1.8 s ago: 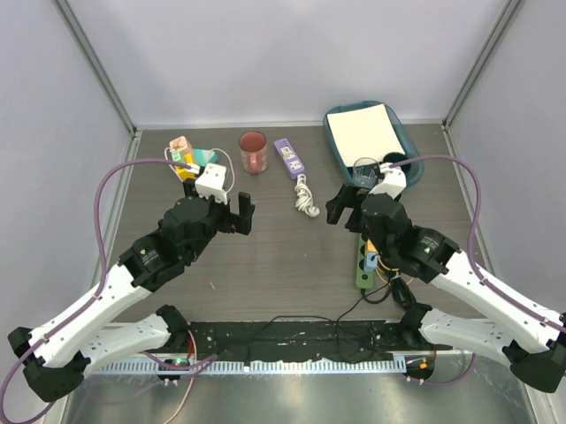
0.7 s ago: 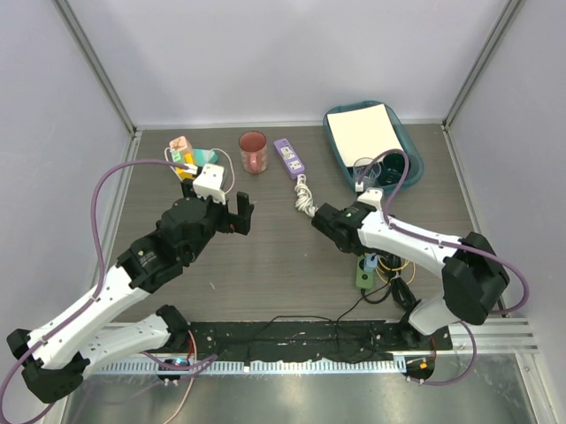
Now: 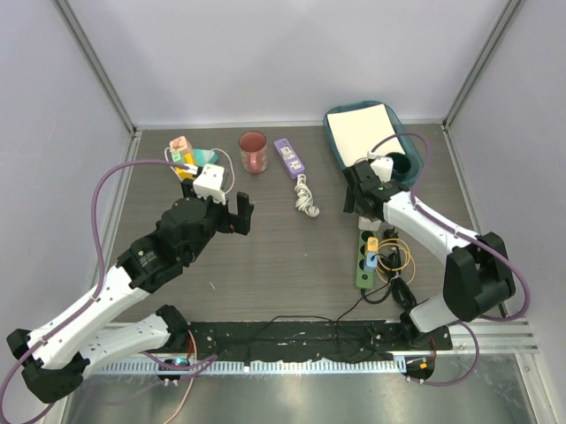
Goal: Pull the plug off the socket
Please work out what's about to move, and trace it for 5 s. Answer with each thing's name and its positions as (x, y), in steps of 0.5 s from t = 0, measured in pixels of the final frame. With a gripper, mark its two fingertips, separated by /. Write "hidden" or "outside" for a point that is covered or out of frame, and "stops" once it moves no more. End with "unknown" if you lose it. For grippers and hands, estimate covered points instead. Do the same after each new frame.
green power strip: (365, 254) (361, 255) (352, 257) (311, 261) (306, 263) (305, 266) (305, 267) (304, 269) (304, 269) (305, 267) (304, 265)
white cube adapter: (368, 222) (362, 222) (351, 224) (318, 228) (314, 231) (314, 234) (315, 236) (314, 237) (314, 237) (316, 235) (319, 234)
orange plug with yellow cable: (372, 245) (368, 246) (358, 249) (322, 258) (317, 262) (317, 265) stops
blue plug with black cable: (371, 261) (368, 262) (359, 265) (323, 275) (318, 280) (317, 282) stops
robot's left gripper: (218, 194)/(253, 204) (218, 194)/(253, 204) (227, 221)/(258, 224) (254, 250)/(280, 250) (283, 253)/(306, 254) (294, 253)/(310, 254) (301, 255)/(309, 256) (300, 257)/(308, 257) (299, 257)/(307, 257) (301, 252)/(309, 252) (301, 251)/(308, 251)
robot's right gripper: (357, 208)/(387, 213) (361, 211)/(381, 214) (341, 215)/(361, 216) (310, 219)/(327, 224) (308, 224)/(323, 230) (309, 226)/(323, 231) (309, 227)/(324, 233) (303, 229)/(322, 235) (305, 234)/(319, 238) (311, 230)/(324, 234) (313, 230)/(326, 234)

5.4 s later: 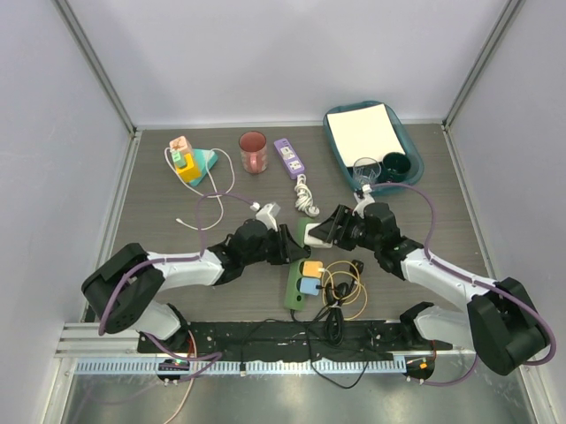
green power strip: (301, 264) (301, 262) (299, 265) (299, 266) (300, 267) (300, 267) (304, 262) (303, 264) (300, 260) (288, 258) (291, 251)
white cube adapter: (318, 235) (320, 234) (319, 238) (319, 239) (319, 240) (319, 239) (324, 233) (322, 235) (325, 235) (334, 230) (352, 226)
orange plug with yellow cable: (312, 269) (312, 268) (311, 271) (311, 272) (312, 272) (313, 272) (317, 267) (317, 269) (312, 264) (301, 257) (304, 254)
blue plug with black cable: (310, 286) (308, 285) (307, 288) (307, 289) (309, 289) (309, 289) (313, 284) (312, 286) (310, 281) (301, 273) (303, 270)
robot's left gripper: (297, 252)/(305, 251) (298, 249)/(305, 249) (298, 247)/(305, 247) (297, 254)/(304, 253) (299, 253)/(306, 251) (297, 256)/(304, 254) (302, 250)/(309, 248) (300, 253)/(307, 251) (296, 251)/(304, 248) (282, 245)/(290, 242) (288, 247)/(296, 245)
robot's right gripper: (313, 232)/(325, 236) (315, 231)/(328, 236) (316, 230)/(329, 234) (313, 237)/(325, 242) (315, 233)/(329, 238) (312, 237)/(325, 242) (319, 230)/(332, 234) (315, 235)/(329, 239) (321, 231)/(334, 236) (328, 229)/(343, 233) (349, 224)/(366, 231)

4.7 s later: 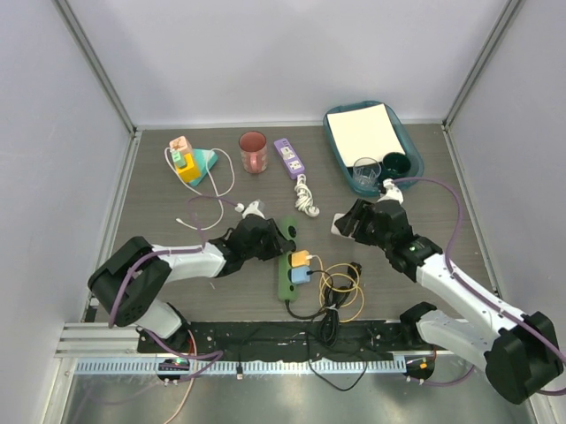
green power strip: (287, 259) (294, 244) (287, 249) (284, 244) (285, 240) (284, 240) (284, 240) (286, 238) (289, 237) stops
white cube adapter: (344, 226) (360, 226) (356, 237) (354, 246) (353, 251) stops
orange plug with yellow cable: (301, 259) (308, 249) (301, 254) (297, 249) (298, 246) (297, 246) (297, 246) (299, 244) (301, 244) stops
blue plug with black cable: (301, 275) (305, 266) (298, 272) (296, 266) (297, 262) (297, 262) (297, 262) (299, 261) stops
robot's left gripper: (284, 248)/(291, 245) (291, 232)/(299, 232) (283, 238)/(292, 239) (278, 232)/(287, 232) (281, 230)/(289, 230) (280, 229)/(288, 229) (279, 229)/(287, 229) (279, 227)/(287, 227) (284, 226)/(292, 228) (287, 229)/(295, 231) (286, 224)/(294, 226)
robot's right gripper: (338, 223)/(355, 228) (354, 222)/(370, 229) (348, 225)/(371, 237) (341, 210)/(362, 217) (298, 234)/(310, 233) (291, 239)/(300, 239) (290, 242)/(296, 242) (292, 240)/(298, 239) (297, 241)/(303, 239) (300, 246)/(306, 244) (298, 240)/(305, 239)

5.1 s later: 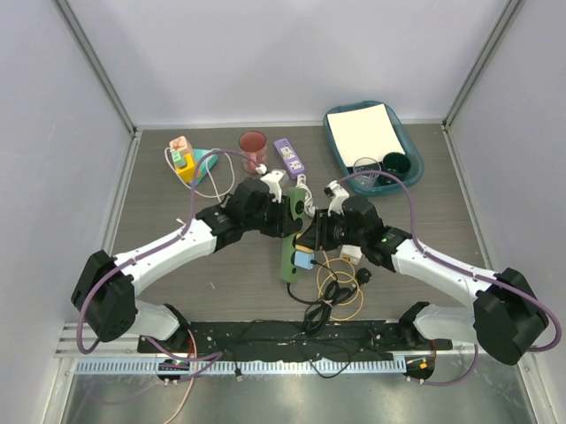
green power strip: (293, 235) (298, 237) (301, 234) (303, 238) (303, 235) (305, 233) (303, 234) (305, 232) (307, 231) (302, 235) (302, 237)
orange plug with yellow cable: (304, 243) (310, 245) (313, 242) (316, 246) (315, 242) (318, 240) (315, 242) (316, 240) (318, 240) (314, 243) (314, 245)
blue plug with black cable: (303, 260) (308, 262) (310, 259) (314, 262) (313, 259) (316, 257) (313, 259) (315, 257) (317, 257) (312, 260) (312, 262)
robot's left gripper: (287, 225)/(295, 227) (292, 227)/(300, 229) (294, 223)/(302, 226) (297, 226)/(305, 229) (296, 222)/(304, 225) (299, 220)/(306, 224) (296, 223)/(304, 227) (298, 220)/(306, 225) (298, 219)/(306, 223) (296, 223)/(304, 227) (293, 223)/(309, 231)
robot's right gripper: (299, 241)/(305, 240) (307, 243)/(312, 241) (308, 239)/(314, 238) (311, 243)/(316, 242) (309, 239)/(315, 239) (314, 237)/(319, 236) (310, 241)/(317, 239) (311, 239)/(317, 238) (312, 238)/(319, 236) (309, 242)/(314, 241) (308, 243)/(314, 243)

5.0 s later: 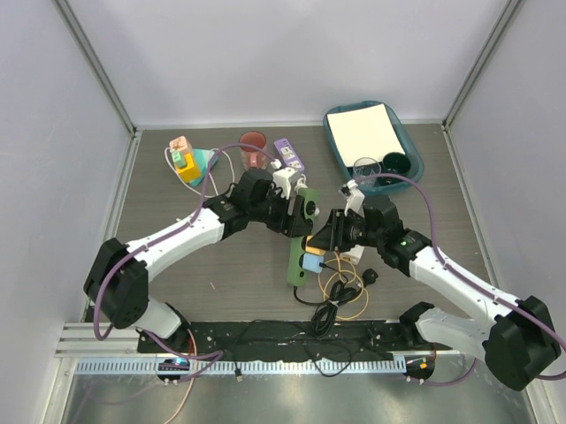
green power strip: (302, 238) (302, 238) (299, 232) (299, 230) (299, 231) (299, 232) (296, 229) (285, 226) (257, 231) (251, 230) (250, 227)
orange plug with yellow cable: (314, 246) (313, 246) (311, 240) (311, 239) (312, 239) (312, 240) (308, 238) (310, 237) (317, 221) (342, 214) (336, 217)
blue plug with black cable: (312, 262) (311, 263) (310, 257) (310, 255) (310, 257) (309, 258) (306, 255) (295, 251) (265, 255) (259, 252) (258, 250)
robot's left gripper: (293, 223)/(309, 231) (301, 227)/(307, 230) (296, 221)/(304, 225) (295, 220)/(303, 225) (297, 215)/(304, 220) (295, 221)/(303, 225) (291, 222)/(300, 226) (289, 218)/(297, 222) (253, 222)/(262, 226) (252, 221)/(261, 225) (247, 217)/(257, 221)
robot's right gripper: (308, 243)/(314, 242) (308, 244)/(314, 243) (306, 237)/(313, 236) (307, 237)/(314, 235) (310, 232)/(316, 229) (307, 238)/(313, 236) (303, 240)/(310, 237) (303, 237)/(310, 234) (308, 220)/(315, 216) (343, 207)/(352, 208) (328, 211)/(335, 213)

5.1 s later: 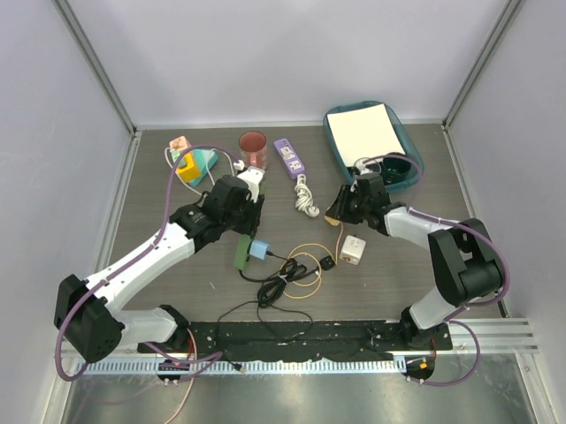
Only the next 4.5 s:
green power strip: (250, 227) (252, 228) (254, 228) (256, 228) (257, 228) (261, 226) (269, 224) (273, 223) (277, 222) (279, 222)
blue plug with black cable: (258, 249) (259, 251) (261, 253) (263, 254) (263, 252) (268, 251) (276, 250) (281, 248) (286, 246) (288, 248)
robot's left gripper: (248, 217)/(258, 221) (250, 218)/(260, 222) (254, 221)/(263, 225) (256, 219)/(265, 224) (255, 220)/(264, 224) (262, 214)/(271, 218) (267, 213)/(276, 218) (267, 213)/(276, 218) (273, 210)/(281, 215) (275, 211)/(283, 216)
robot's right gripper: (329, 214)/(336, 215) (328, 207)/(348, 210) (278, 232)/(292, 225) (264, 249)/(276, 243) (257, 259)/(262, 256) (267, 254)/(272, 251) (273, 254)/(278, 251) (274, 253)/(280, 249) (280, 253)/(286, 250) (284, 252)/(291, 249)

